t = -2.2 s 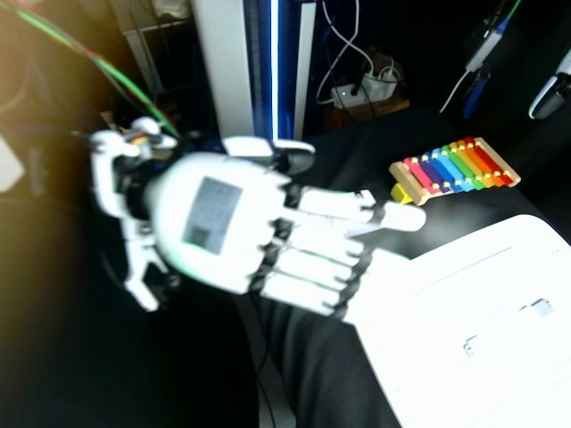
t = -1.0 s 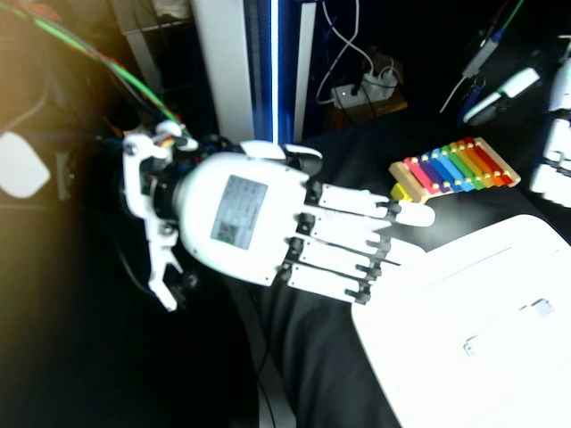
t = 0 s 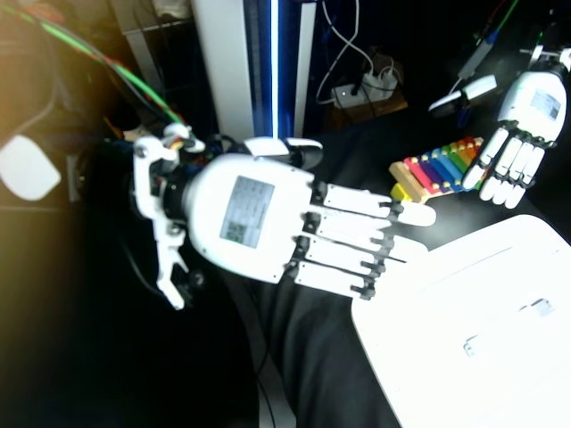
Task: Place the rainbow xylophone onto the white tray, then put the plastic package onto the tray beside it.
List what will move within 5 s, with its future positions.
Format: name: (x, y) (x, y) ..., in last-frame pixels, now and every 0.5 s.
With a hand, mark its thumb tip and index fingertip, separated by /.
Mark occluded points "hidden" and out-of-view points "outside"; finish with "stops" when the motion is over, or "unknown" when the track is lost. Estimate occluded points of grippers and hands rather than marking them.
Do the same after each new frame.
rainbow xylophone: (456, 170) (456, 170) (455, 170) (458, 172) (462, 177) (461, 178) (461, 178) (464, 176) (481, 172) (514, 177) (545, 203)
left robot hand: (321, 150)/(435, 217) (321, 150)/(435, 213) (321, 150)/(435, 210) (320, 153)/(435, 206) (319, 157)/(436, 204) (319, 157)/(436, 206) (320, 157)/(437, 204) (321, 157)/(437, 204) (322, 157)/(437, 207) (325, 157)/(441, 208) (330, 158)/(447, 206)
right robot hand: (430, 110)/(465, 186) (426, 118)/(457, 197) (422, 127)/(449, 207) (425, 139)/(445, 215) (432, 150)/(445, 218) (431, 150)/(443, 216) (431, 151)/(441, 211) (434, 149)/(445, 205) (453, 140)/(468, 198) (489, 139)/(507, 204) (521, 162)/(546, 233)

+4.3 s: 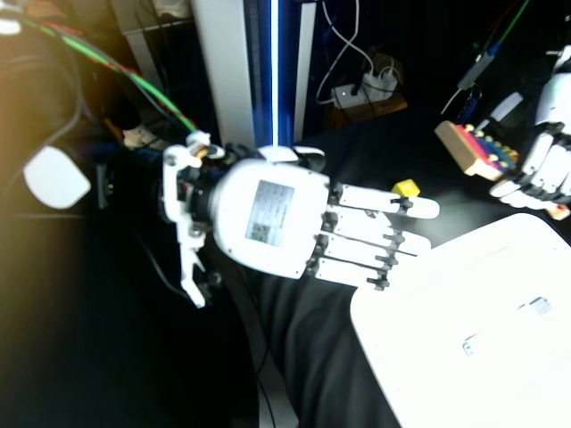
rainbow xylophone: (501, 167) (533, 193) (564, 218) (567, 266) (562, 288) (544, 293) (524, 301) (511, 306) (512, 308) stops
left robot hand: (324, 157)/(439, 210) (328, 157)/(445, 207) (332, 158)/(451, 204) (347, 142)/(475, 182) (355, 138)/(488, 171) (353, 142)/(484, 175) (352, 143)/(481, 175) (354, 145)/(482, 176) (348, 137)/(475, 167) (313, 134)/(427, 175) (287, 135)/(391, 202)
right robot hand: (476, 130)/(491, 193) (508, 153)/(530, 221) (541, 176)/(569, 250) (527, 238)/(569, 317) (514, 259)/(568, 336) (499, 265)/(557, 346) (485, 272)/(545, 358) (477, 275)/(547, 367) (474, 251)/(569, 345) (484, 205)/(569, 291) (484, 176)/(569, 256)

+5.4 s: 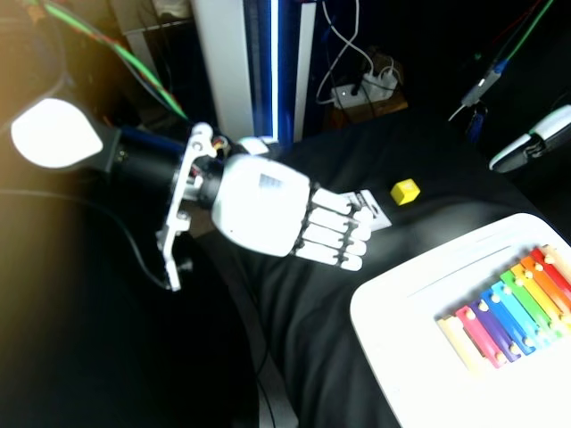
white plastic package: (325, 220) (325, 220) (325, 220) (325, 220) (325, 220) (325, 220) (322, 217) (319, 213) (316, 210) (311, 210) (315, 214)
left robot hand: (277, 142)/(372, 217) (278, 151)/(370, 226) (280, 160)/(368, 236) (276, 164)/(359, 240) (268, 163)/(347, 243) (264, 172)/(344, 252) (264, 178)/(339, 251) (265, 184)/(334, 249) (265, 189)/(328, 247) (265, 190)/(324, 244) (272, 190)/(333, 243)
right robot hand: (491, 168)/(569, 245) (499, 150)/(569, 228) (508, 132)/(569, 212) (509, 124)/(569, 203) (499, 122)/(569, 201) (496, 126)/(569, 203) (496, 129)/(569, 205) (496, 131)/(569, 206) (496, 134)/(569, 207) stops

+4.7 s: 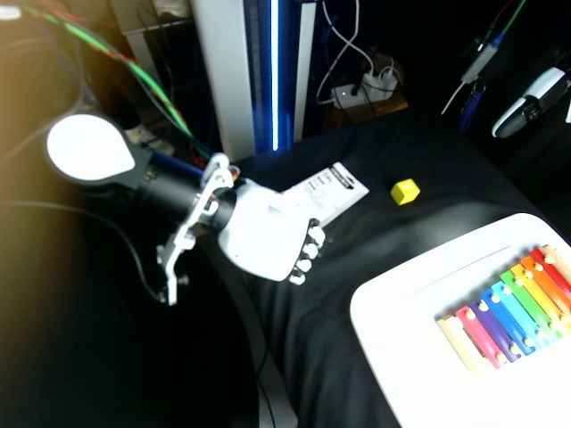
white plastic package: (309, 210) (320, 217) (331, 225) (351, 235) (377, 249) (428, 265) (470, 279) (484, 296) (473, 318) (469, 331) (468, 347)
left robot hand: (265, 190)/(322, 243) (276, 190)/(340, 243) (287, 191)/(359, 244) (305, 192)/(380, 250) (328, 202)/(419, 259) (375, 219)/(475, 280) (414, 236)/(520, 299) (436, 260)/(528, 324) (435, 290)/(500, 359) (417, 304)/(484, 378) (406, 276)/(509, 369)
right robot hand: (493, 136)/(569, 209) (491, 136)/(569, 209) (489, 136)/(569, 210) (490, 137)/(569, 210) (487, 136)/(569, 210) (484, 138)/(569, 210) (483, 138)/(569, 210) (482, 137)/(569, 208) (475, 136)/(569, 206) stops

